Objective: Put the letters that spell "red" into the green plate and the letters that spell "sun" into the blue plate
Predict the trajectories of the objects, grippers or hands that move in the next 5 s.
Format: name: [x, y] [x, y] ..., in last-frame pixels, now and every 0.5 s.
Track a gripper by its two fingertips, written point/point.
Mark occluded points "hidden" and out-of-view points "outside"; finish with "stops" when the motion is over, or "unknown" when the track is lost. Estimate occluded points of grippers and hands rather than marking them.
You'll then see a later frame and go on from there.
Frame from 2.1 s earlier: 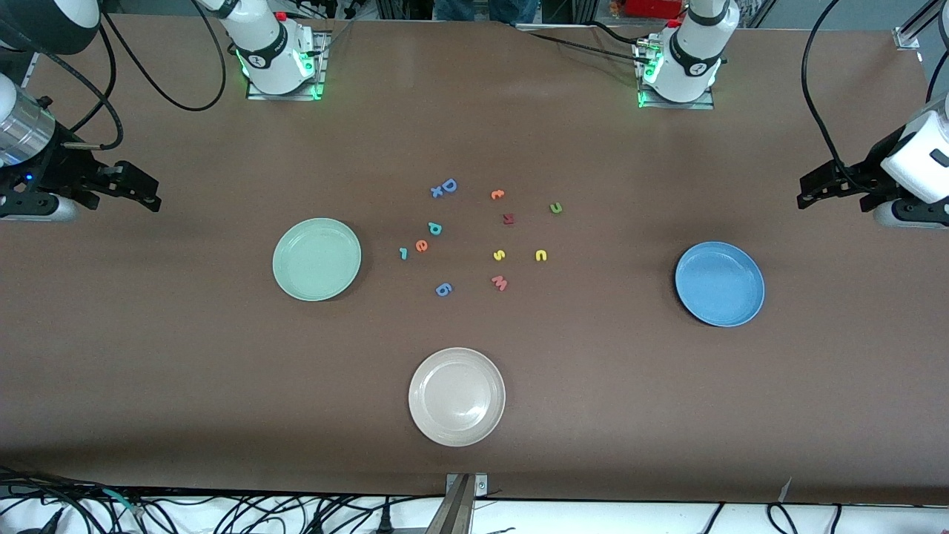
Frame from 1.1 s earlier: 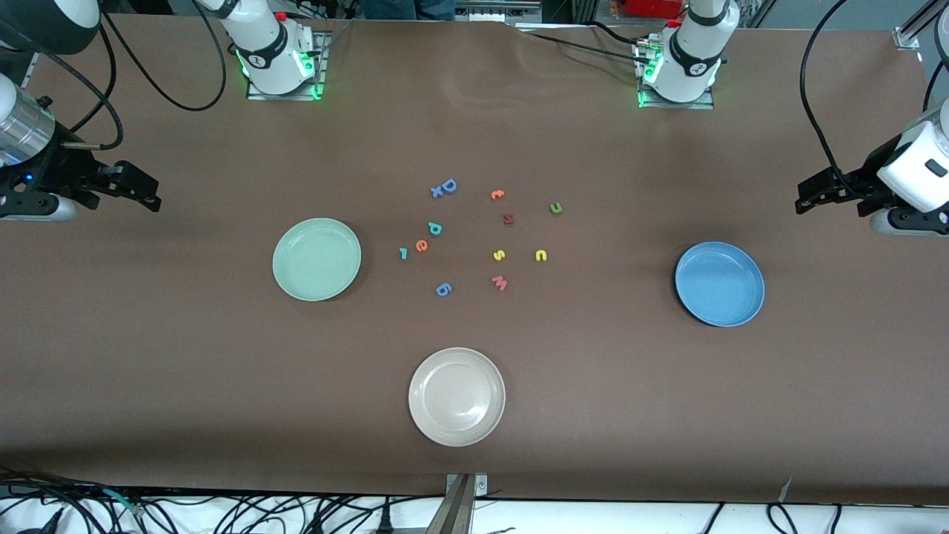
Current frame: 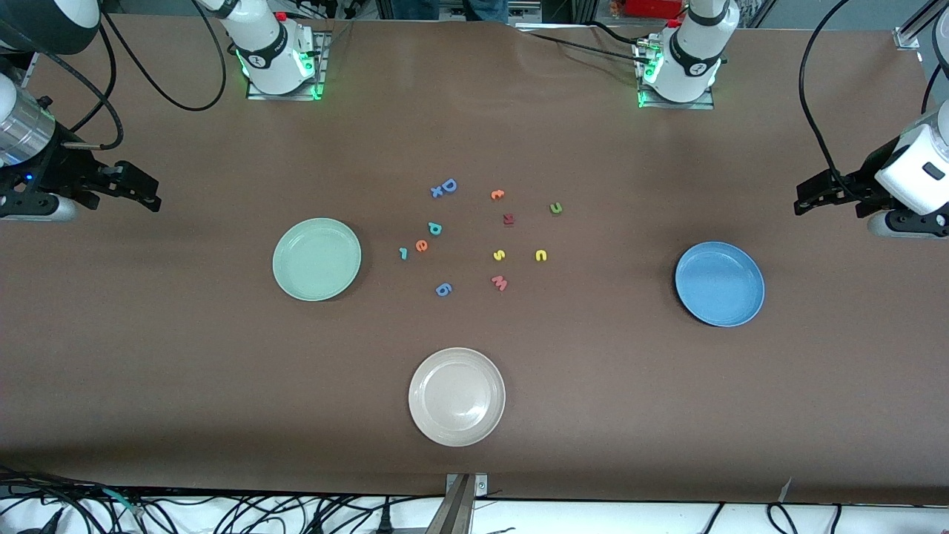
robot's left gripper: [798, 209]/[855, 211] [798, 209]/[855, 211] [797, 209]/[854, 212] [795, 213]/[852, 216] [795, 214]/[852, 216] [794, 215]/[851, 217] [794, 215]/[850, 218] [793, 215]/[849, 218] [793, 215]/[849, 218] [791, 216]/[847, 218] [743, 237]/[797, 239]
robot's right gripper: [100, 205]/[156, 207] [100, 205]/[156, 207] [100, 205]/[156, 207] [100, 205]/[156, 207] [100, 205]/[156, 207] [100, 205]/[156, 207] [100, 205]/[156, 207] [101, 205]/[157, 207] [110, 211]/[165, 213] [117, 214]/[171, 216] [140, 217]/[195, 216]

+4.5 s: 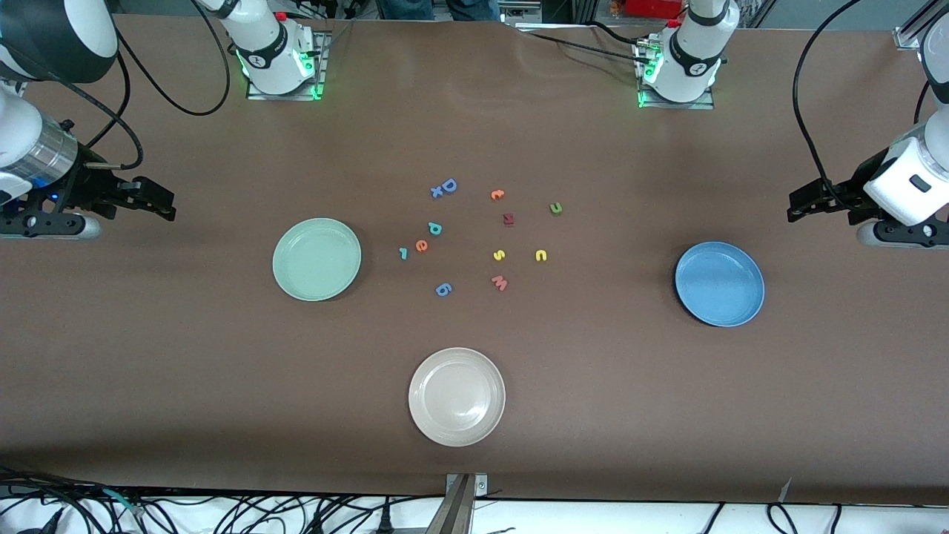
robot's left gripper: [791, 216]/[847, 218] [747, 236]/[800, 238] [629, 253]/[677, 252] [553, 247]/[595, 245] [523, 245]/[560, 242] [523, 254]/[560, 251] [527, 258]/[551, 255] [532, 259]/[545, 257] [535, 259]/[545, 258] [607, 273]/[619, 272] [698, 284]/[710, 286]
robot's right gripper: [117, 214]/[171, 216] [139, 217]/[194, 216] [184, 220]/[237, 215] [295, 239]/[342, 242] [360, 245]/[398, 252] [369, 245]/[403, 251] [383, 245]/[410, 249] [390, 253]/[411, 256] [397, 254]/[404, 256] [354, 257]/[362, 258] [302, 260]/[309, 261]

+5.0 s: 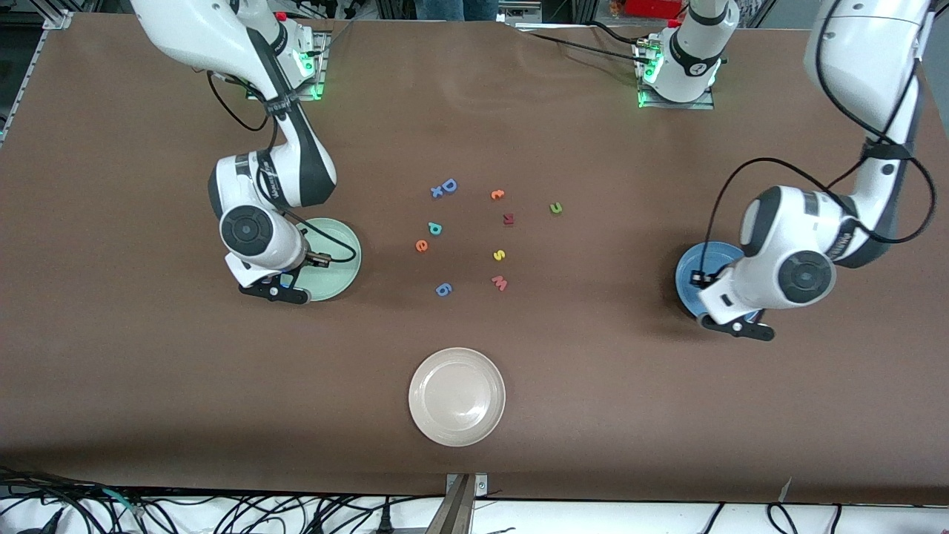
orange letter e: [421, 245] [421, 245] [421, 245] hidden hidden [421, 245] hidden hidden hidden [319, 249] [319, 249]
robot's left gripper: [702, 284]/[714, 286] [698, 281]/[724, 287] [613, 260]/[654, 262] [558, 223]/[595, 220] [543, 209]/[579, 202] [537, 207]/[571, 200] [542, 212]/[570, 205] [546, 212]/[563, 208] [547, 212]/[560, 209] [547, 214]/[559, 211] [557, 228]/[567, 225]
robot's right gripper: [302, 260]/[309, 261] [297, 258]/[327, 264] [363, 242]/[397, 256] [410, 237]/[438, 252] [408, 246]/[428, 256] [418, 244]/[428, 249] [378, 256]/[389, 261] [321, 253]/[333, 256] [311, 248]/[346, 258] [367, 230]/[401, 246] [415, 219]/[443, 239]

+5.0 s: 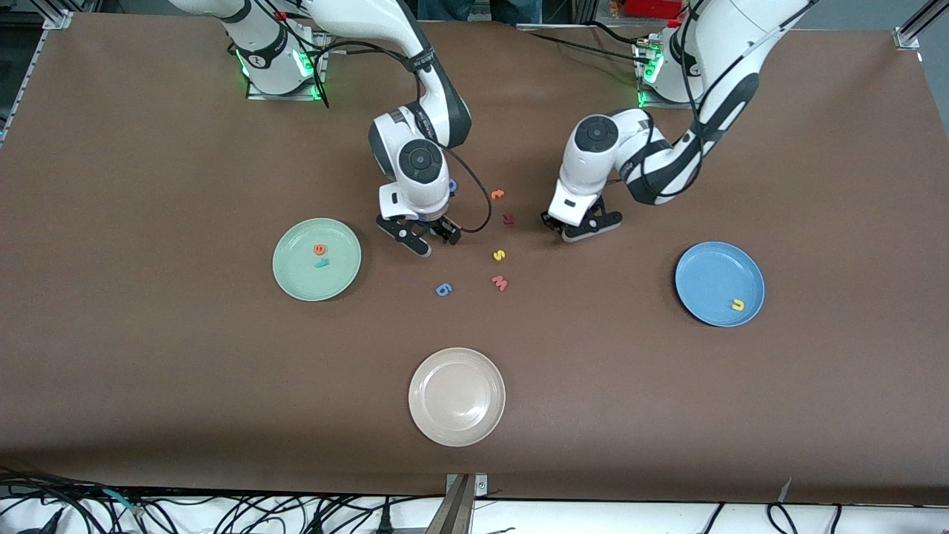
teal letter d: hidden hidden hidden [434, 228] hidden hidden hidden [335, 266] stops
robot's left gripper: [559, 230]/[568, 226] [620, 263]/[632, 260] [706, 277]/[718, 277] [697, 291]/[727, 292] [582, 272]/[624, 270] [500, 252]/[540, 248] [486, 255]/[523, 249] [487, 255]/[516, 251] [493, 257]/[506, 255] [494, 258]/[505, 256] [547, 284]/[559, 281]
robot's right gripper: [416, 219]/[444, 239] [423, 218]/[447, 238] [429, 223]/[442, 234] [428, 224]/[440, 234] [372, 240]/[385, 250] [315, 250]/[332, 259] [299, 248]/[336, 265] [224, 261]/[270, 270] [203, 260]/[251, 266] [177, 255]/[229, 255] [95, 216]/[151, 214]

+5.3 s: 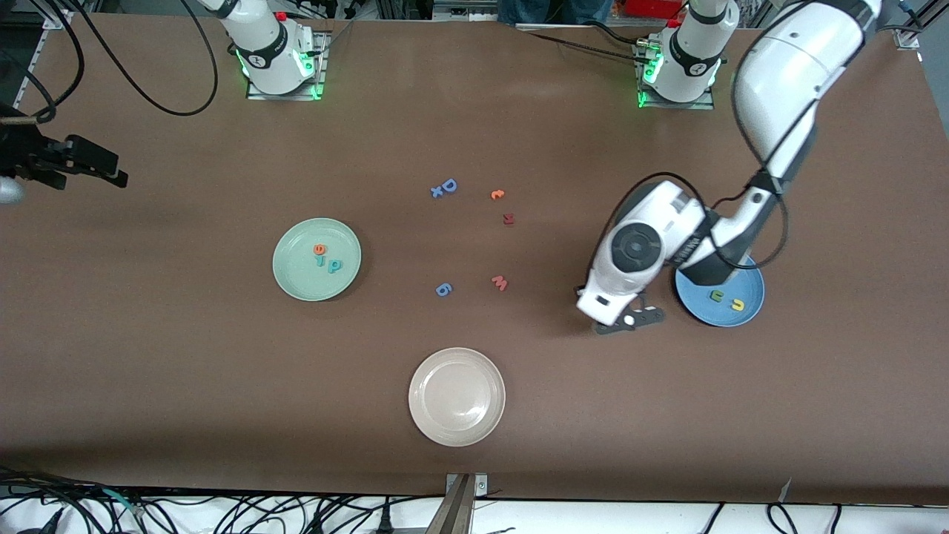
robot's left gripper: [600, 296]/[613, 293] [685, 302]/[699, 302] [728, 297]/[752, 301] [742, 291]/[786, 297] [772, 279]/[817, 283] [795, 242]/[846, 248] [829, 193]/[892, 197] [822, 189]/[884, 190] [812, 198]/[872, 200] [809, 201]/[868, 202] [804, 203]/[863, 205]
robot's right gripper: [68, 184]/[124, 182] [80, 178]/[141, 175] [87, 178]/[146, 177] [92, 183]/[148, 182] [92, 184]/[148, 183] stops

